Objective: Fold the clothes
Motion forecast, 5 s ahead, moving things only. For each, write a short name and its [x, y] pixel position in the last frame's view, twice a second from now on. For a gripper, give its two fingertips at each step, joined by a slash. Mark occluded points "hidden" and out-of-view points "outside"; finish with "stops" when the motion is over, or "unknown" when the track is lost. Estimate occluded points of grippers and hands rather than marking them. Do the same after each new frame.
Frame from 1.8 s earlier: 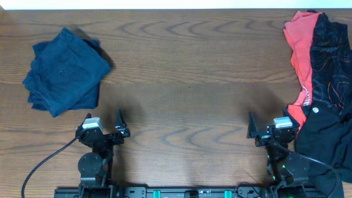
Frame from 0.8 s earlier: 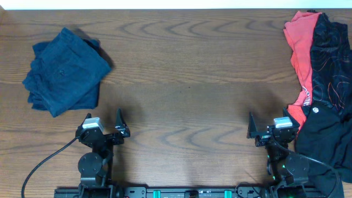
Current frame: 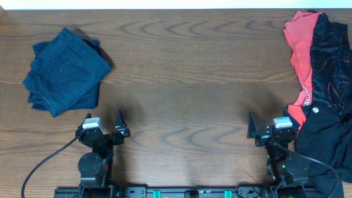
robot's left gripper: [92, 114]/[119, 110] [92, 114]/[119, 110] [92, 114]/[119, 110] [92, 114]/[119, 110] [90, 115]/[118, 110] [96, 113]/[125, 109] [100, 116]/[129, 112] stops
robot's right gripper: [251, 112]/[282, 108] [251, 112]/[282, 108] [252, 112]/[283, 108] [257, 110]/[290, 108] [260, 114]/[292, 113] [256, 110]/[288, 108] [286, 134]/[312, 154] [291, 148]/[310, 169] [285, 148]/[305, 172] [295, 153]/[308, 178] [301, 160]/[309, 181]

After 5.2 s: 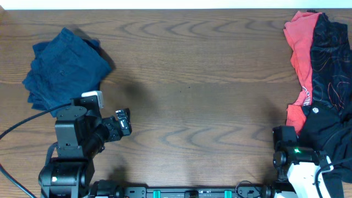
black T-shirt with white logo: [327, 142] [311, 120] [278, 111] [246, 110] [233, 108] [229, 107] [228, 107] [228, 107] [203, 106] [191, 103] [190, 104]
red shirt: [302, 62] [302, 52] [296, 43] [293, 40] [293, 40] [293, 40] [293, 40] [293, 40] [293, 40] [294, 41] [302, 51]
black jersey with line pattern: [331, 66] [330, 59] [317, 58] [306, 60] [304, 61] [303, 62] [303, 62] [303, 62] [298, 65] [299, 65] [311, 72]
robot's left gripper: [100, 114]/[129, 110] [100, 112]/[129, 109] [100, 112]/[129, 108] [100, 112]/[128, 108] [100, 109]/[128, 105] [115, 104]/[140, 100] [144, 107]/[164, 102] [167, 105]/[177, 104] [140, 91]/[140, 91] [131, 92]/[131, 92] [131, 94]/[131, 94]
robot's right gripper: [304, 171]/[305, 173] [289, 109]/[289, 109] [217, 95]/[217, 95] [174, 79]/[174, 79] [180, 82]/[202, 73] [255, 82]/[283, 90] [259, 81]/[285, 90] [258, 84]/[285, 93] [261, 81]/[270, 83] [243, 84]/[251, 85] [283, 98]/[292, 104]

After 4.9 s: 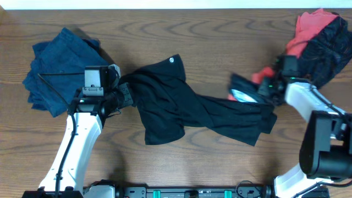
red shirt: [298, 44] [312, 70] [312, 72] [312, 74] [312, 79] [312, 85] [312, 91] stops
black jersey with line pattern: [305, 65] [328, 91] [329, 91] [331, 92] [332, 94] [333, 95] stops
robot's left gripper: [131, 94]/[131, 94] [131, 94]/[131, 94] [131, 94]/[131, 94] [131, 94]/[131, 94] [131, 94]/[131, 94] [131, 94]/[131, 94] [129, 95]/[132, 94] [126, 121]/[141, 114] [126, 130]/[144, 121] [138, 128]/[154, 122] [148, 130]/[154, 127]
robot's right gripper: [265, 91]/[273, 95] [315, 118]/[323, 128] [316, 113]/[325, 124] [296, 131]/[306, 142] [321, 154]/[329, 166] [323, 154]/[330, 168] [309, 117]/[321, 132] [254, 121]/[270, 128] [249, 123]/[265, 128] stops

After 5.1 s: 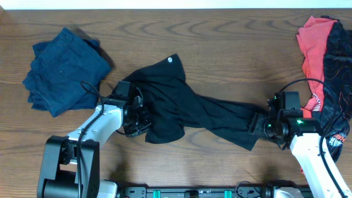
black T-shirt with white logo: [188, 104] [188, 104] [188, 104] [188, 104] [191, 101] [198, 93] [200, 91] stops
robot's left gripper: [152, 128]/[152, 128] [153, 129]/[153, 129] [153, 129]/[153, 129] [153, 129]/[153, 129] [153, 129]/[153, 129] [153, 129]/[153, 129] [153, 129]/[154, 129] [153, 129]/[154, 129] [153, 129]/[154, 129] [153, 128]/[154, 128] [161, 112]/[161, 112]
robot's right gripper: [249, 125]/[265, 132] [248, 135]/[264, 140] [245, 143]/[259, 148] [242, 146]/[255, 152] [244, 140]/[244, 140] [275, 43]/[284, 50] [267, 86]/[292, 99] [265, 92]/[288, 104] [260, 94]/[279, 103] [266, 94]/[271, 96] [265, 86]/[275, 89]

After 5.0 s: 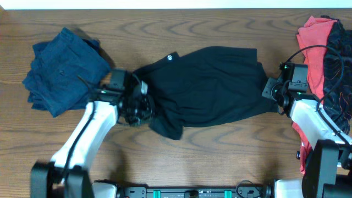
black T-shirt with white logo: [201, 90] [197, 79] [194, 81] [192, 82] [191, 82] [192, 81] [193, 80] [193, 80] [193, 80] [194, 81] [196, 82]
robot's left gripper: [161, 112]/[161, 112] [146, 59]/[147, 59] [145, 59]/[145, 59] [145, 60]/[146, 60] [144, 65]/[144, 65] [144, 66]/[145, 66] [144, 63]/[145, 63] [144, 64]/[145, 64] [144, 64]/[145, 64] [144, 65]/[145, 65] [139, 71]/[139, 71]
robot's right gripper: [265, 86]/[275, 89] [258, 105]/[271, 110] [253, 94]/[265, 99] [244, 89]/[245, 89] [270, 73]/[270, 73] [258, 79]/[270, 86] [260, 102]/[275, 107] [254, 94]/[271, 98] [261, 93]/[262, 94] [264, 104]/[264, 104] [288, 75]/[288, 75]

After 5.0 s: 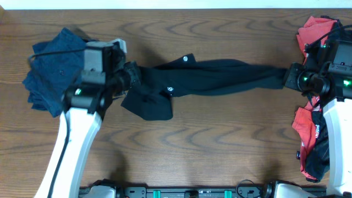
black T-shirt with white logo: [196, 82] [198, 84] [201, 88] [200, 92] [195, 96] stops
robot's left gripper: [139, 71]/[139, 71] [129, 76]/[130, 76] [127, 82]/[128, 82] [132, 82]/[133, 82] [144, 70]/[145, 70] [147, 63]/[147, 63] [147, 66]/[147, 66] stops
robot's right gripper: [288, 75]/[288, 75] [288, 83]/[288, 83] [304, 89]/[304, 89] [294, 91]/[294, 91] [276, 89]/[276, 89] [264, 88]/[272, 90] [262, 90]/[273, 93] [259, 92]/[273, 95] [258, 90]/[270, 93] [259, 91]/[269, 93] [258, 86]/[269, 88]

